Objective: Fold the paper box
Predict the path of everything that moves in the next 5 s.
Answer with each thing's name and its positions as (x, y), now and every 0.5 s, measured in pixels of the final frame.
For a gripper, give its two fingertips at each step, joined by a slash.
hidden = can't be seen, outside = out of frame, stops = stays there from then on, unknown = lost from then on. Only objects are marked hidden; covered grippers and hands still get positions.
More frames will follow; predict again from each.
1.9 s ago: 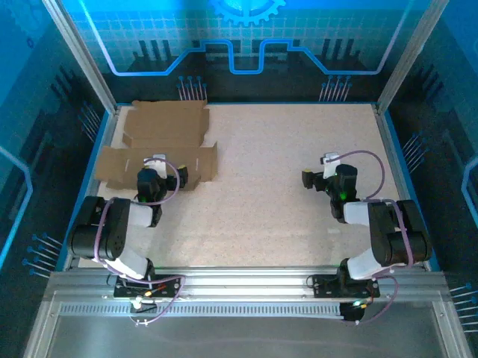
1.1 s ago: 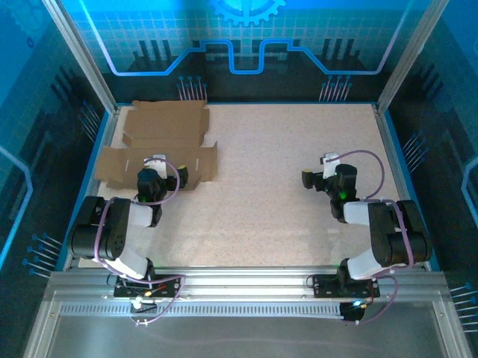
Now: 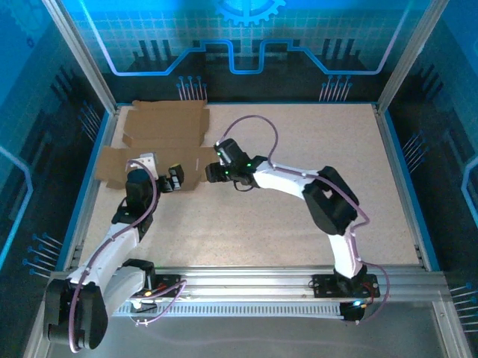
brown cardboard box blank: (160, 146) (172, 149) (213, 156) (224, 157) (224, 157) (223, 161) (224, 169) (228, 172) (228, 174) (228, 176) (228, 178)
robot's left gripper: (150, 169)/(176, 165) (151, 176)/(176, 170) (166, 172)/(188, 164) (201, 158)/(223, 153) (214, 139)/(234, 132) (207, 157)/(225, 145) (211, 175)/(228, 161) (219, 157)/(240, 149) (217, 171)/(231, 164) (217, 172)/(231, 164) (216, 178)/(233, 169)
robot's right gripper: (210, 173)/(224, 170) (226, 173)/(227, 172) (284, 158)/(291, 156) (285, 168)/(306, 169) (263, 191)/(277, 197) (252, 185)/(264, 191) (270, 161)/(278, 166) (280, 169)/(293, 175) (277, 176)/(289, 180) (278, 171)/(282, 172) (281, 171)/(281, 171)

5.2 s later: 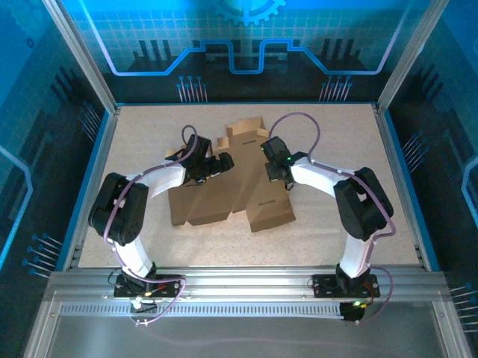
brown cardboard box blank: (228, 178) (228, 183) (226, 194) (226, 194) (226, 195) (227, 198) (231, 196) (231, 196) (232, 195) (235, 188) (239, 182)
robot's left gripper: (209, 175)/(229, 165) (205, 177)/(226, 167) (205, 146)/(227, 138) (204, 153)/(224, 147) (202, 163)/(222, 154) (201, 192)/(223, 183) (204, 197)/(224, 187) (204, 197)/(224, 186) (204, 198)/(224, 187) (204, 197)/(224, 186) (205, 201)/(221, 192)
robot's right gripper: (281, 168)/(281, 168) (282, 171)/(283, 170) (277, 171)/(277, 171) (276, 171)/(276, 171) (270, 174)/(279, 169) (270, 170)/(282, 166) (271, 176)/(279, 173) (273, 180)/(280, 178) (277, 178)/(280, 178) (278, 176)/(278, 176) (282, 156)/(283, 156)

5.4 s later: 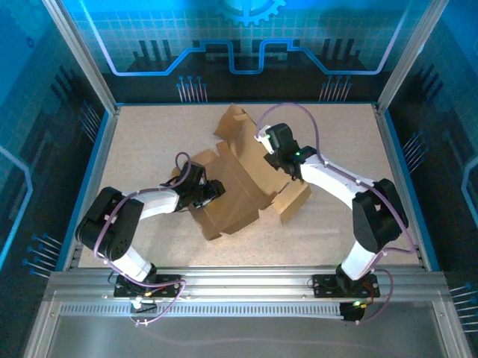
brown cardboard box blank: (242, 177) (237, 178) (232, 180) (228, 188) (226, 194) (233, 185) (239, 173) (243, 164) (242, 165) (238, 171) (239, 173)
robot's left gripper: (213, 198)/(222, 192) (216, 196)/(226, 189) (217, 196)/(228, 188) (216, 197)/(228, 189) (198, 197)/(214, 187) (177, 183)/(195, 170) (174, 175)/(190, 161) (184, 166)/(197, 155) (215, 184)/(220, 180) (215, 185)/(221, 179) (207, 173)/(217, 165)
robot's right gripper: (277, 149)/(277, 149) (255, 154)/(255, 153) (254, 153)/(254, 153) (256, 150)/(256, 149) (255, 158)/(255, 158) (254, 145)/(254, 145) (255, 135)/(255, 134) (256, 126)/(256, 126) (252, 133)/(252, 133) (252, 142)/(252, 142) (258, 141)/(258, 140)

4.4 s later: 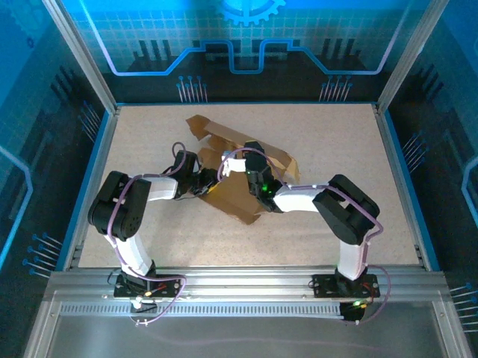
brown cardboard box blank: (238, 171) (239, 173) (239, 173) (239, 173) (239, 173) (239, 177) (239, 181) (240, 182) (242, 183) (244, 183) (247, 184)
robot's left gripper: (215, 185)/(221, 180) (210, 176)/(220, 169) (173, 136)/(185, 125) (180, 120)/(192, 114) (186, 119)/(198, 113) (199, 132)/(210, 125) (200, 137)/(211, 132) (181, 144)/(196, 135) (198, 168)/(202, 163) (198, 175)/(201, 172) (194, 169)/(203, 160)
robot's right gripper: (251, 142)/(251, 141) (258, 141)/(258, 140) (258, 141)/(258, 140) (257, 141)/(257, 141) (257, 142)/(257, 141) (259, 142)/(259, 141) (259, 142)/(259, 142) (260, 143)/(260, 143) (261, 142)/(261, 142) (264, 145)/(264, 145) (266, 145)/(266, 145)

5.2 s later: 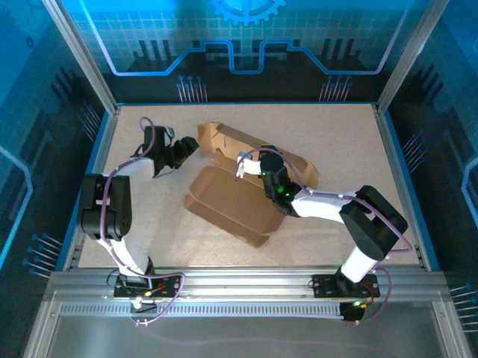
robot's left gripper: (187, 156)/(197, 146) (186, 130)/(196, 122) (204, 142)/(214, 136) (208, 148)/(219, 143) (205, 158)/(216, 154) (206, 157)/(218, 156) (212, 159)/(223, 159) (215, 156)/(223, 157) (218, 157)/(224, 158) stops
robot's right gripper: (266, 146)/(266, 145) (265, 146)/(265, 145) (266, 146)/(266, 146) (266, 146)/(266, 146) (266, 147)/(266, 147) (265, 147)/(265, 146) (264, 149)/(264, 148) (263, 152)/(263, 151) (263, 153)/(263, 152) (264, 155)/(264, 154) (263, 156)/(263, 156)

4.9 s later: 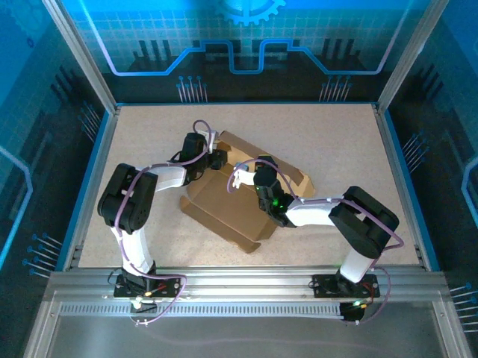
brown cardboard box blank: (245, 191) (245, 191) (245, 192) (251, 193) (262, 195) (264, 197) (262, 198) (261, 198) (261, 199) (259, 201) (257, 203)
robot's left gripper: (218, 154)/(225, 155) (220, 155)/(221, 155) (221, 154)/(222, 154) (222, 158)/(223, 158) (229, 162)/(229, 162) (230, 162)/(231, 163) (232, 161)/(235, 162) (227, 161)/(238, 162) (230, 161)/(239, 162) (235, 156)/(239, 157) (235, 156)/(240, 158)
robot's right gripper: (263, 156)/(263, 156) (261, 158)/(261, 158) (262, 159)/(262, 158) (251, 180)/(259, 157) (244, 124)/(266, 114) (240, 144)/(253, 141) (240, 150)/(249, 148) (240, 150)/(249, 148) (239, 152)/(248, 151) stops

